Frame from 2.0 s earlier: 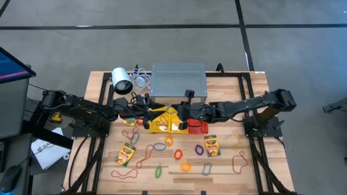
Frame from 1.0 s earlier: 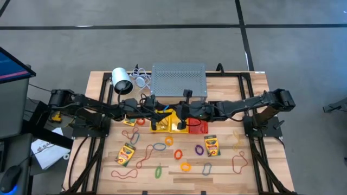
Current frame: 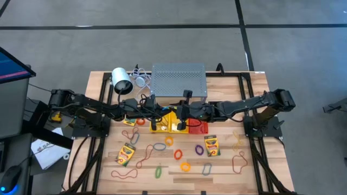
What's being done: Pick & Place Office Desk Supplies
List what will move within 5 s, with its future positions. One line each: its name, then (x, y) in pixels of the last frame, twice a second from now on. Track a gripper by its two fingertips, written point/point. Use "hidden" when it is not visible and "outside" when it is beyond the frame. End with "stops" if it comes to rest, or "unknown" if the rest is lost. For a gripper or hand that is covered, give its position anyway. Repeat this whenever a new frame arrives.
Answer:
blue rubber band: (165, 108) (165, 110) (155, 112) (157, 116) (160, 119) hidden hidden (163, 125) stops
robot's left gripper: (172, 111)/(172, 111) (170, 112)/(170, 112) (158, 114)/(158, 114) (161, 118)/(161, 118) (163, 122)/(163, 122) (164, 124)/(164, 124) (163, 123)/(163, 124) (164, 116)/(165, 123) (156, 111)/(157, 118) (145, 116)/(147, 122) (141, 120)/(141, 127)
robot's right gripper: (169, 107)/(170, 105) (172, 109)/(174, 97) (191, 110)/(194, 97) (202, 112)/(205, 100) (205, 117)/(207, 105) (204, 118)/(207, 106) (202, 120)/(204, 108) stops

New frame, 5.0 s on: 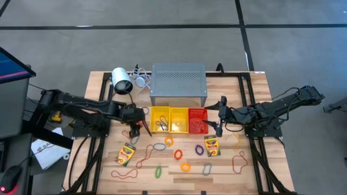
red hair tie: (140, 122) hidden hidden hidden hidden hidden (144, 123) (151, 123) (160, 126) (163, 126) (164, 126)
robot's left gripper: (141, 120)/(141, 127) (142, 121)/(142, 127) (142, 123)/(142, 129) (139, 124)/(140, 130) (139, 126)/(139, 127) (139, 129)/(139, 129) (141, 127)/(141, 127) (150, 127)/(150, 127) (159, 131)/(159, 131) (161, 131)/(160, 131) (162, 130)/(161, 131)
robot's right gripper: (202, 120)/(204, 108) (202, 121)/(205, 109) (203, 121)/(205, 109) (203, 121)/(205, 109) (202, 121)/(205, 109) (202, 121)/(205, 109) (202, 121)/(205, 109) (190, 128)/(191, 116) (178, 131)/(177, 119) (174, 134)/(171, 121) (171, 135)/(168, 123)

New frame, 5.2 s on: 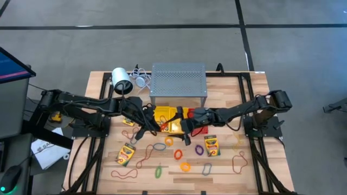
red hair tie: (164, 126) (164, 126) (164, 126) (163, 127) (163, 127) (164, 125) (171, 118) (184, 116) (197, 115) (199, 120) (199, 126)
robot's left gripper: (162, 130)/(162, 131) (162, 130)/(161, 131) (162, 130)/(161, 131) (162, 130)/(161, 131) (163, 128)/(163, 130) (164, 124)/(162, 130) (157, 120)/(155, 127) (146, 115)/(144, 122) (147, 116)/(145, 123) (150, 117)/(148, 124) (151, 118)/(150, 124)
robot's right gripper: (168, 135)/(165, 123) (166, 133)/(164, 121) (165, 130)/(164, 124) (165, 127)/(165, 126) (165, 126)/(165, 126) (166, 125)/(166, 125) (175, 118)/(175, 117) (185, 113)/(185, 113) (196, 115)/(196, 114) (198, 119)/(198, 119) (198, 124)/(198, 124)

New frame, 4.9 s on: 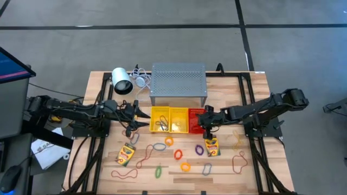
robot's left gripper: (151, 118)/(150, 124) (151, 118)/(150, 124) (151, 118)/(150, 124) (151, 118)/(150, 124) (151, 118)/(150, 124) (151, 118)/(150, 124) (151, 118)/(150, 124) (153, 120)/(152, 126) (153, 122)/(152, 128) (153, 124)/(151, 130) (153, 126)/(151, 132)
robot's right gripper: (198, 124)/(198, 124) (198, 126)/(198, 126) (198, 127)/(198, 125) (197, 127)/(198, 123) (197, 123)/(197, 117) (213, 127)/(214, 122) (228, 136)/(231, 132) (232, 141)/(237, 137) (231, 141)/(236, 138) (234, 145)/(239, 142) (232, 148)/(237, 146)

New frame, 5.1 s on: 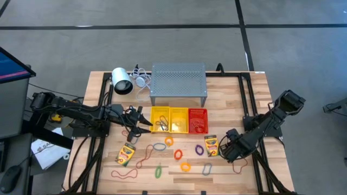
yellow rubber band: hidden (237, 141) (237, 141) (237, 141) (237, 141) (234, 140) hidden hidden hidden (178, 128) (177, 128)
robot's left gripper: (153, 126)/(151, 132) (153, 126)/(151, 132) (153, 126)/(151, 132) (153, 126)/(151, 132) (153, 126)/(151, 132) (153, 126)/(151, 132) (153, 126)/(151, 132) (153, 126)/(151, 132) (154, 123)/(152, 129) (163, 125)/(161, 131) (174, 125)/(173, 131)
robot's right gripper: (232, 148)/(237, 146) (229, 152)/(234, 150) (230, 152)/(232, 151) (231, 151)/(231, 151) (232, 151)/(232, 151) (225, 148)/(225, 148) (214, 143)/(214, 143) (204, 134)/(204, 134) (187, 128)/(187, 128) (179, 124)/(179, 124) (178, 125)/(178, 125)

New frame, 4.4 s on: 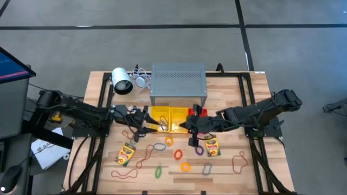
yellow rubber band: (178, 128) (177, 128) (176, 128) (175, 127) (174, 127) (174, 127) (174, 127) (167, 125) (160, 122) (160, 119) (163, 120)
robot's left gripper: (160, 124)/(159, 131) (173, 125)/(172, 131) (178, 125)/(177, 131) (180, 125)/(178, 132) (180, 126)/(179, 127) (180, 126)/(179, 126) (179, 126)/(179, 126) (167, 122)/(167, 122) (158, 117)/(158, 117) (158, 113)/(158, 114) (161, 115)/(161, 115)
robot's right gripper: (180, 125)/(180, 125) (178, 125)/(178, 125) (177, 125)/(177, 125) (176, 125)/(176, 125) (175, 126)/(175, 126) (175, 126)/(175, 125) (174, 130)/(175, 119) (181, 126)/(183, 115) (198, 124)/(202, 113) (211, 126)/(217, 115) (212, 125)/(218, 116)

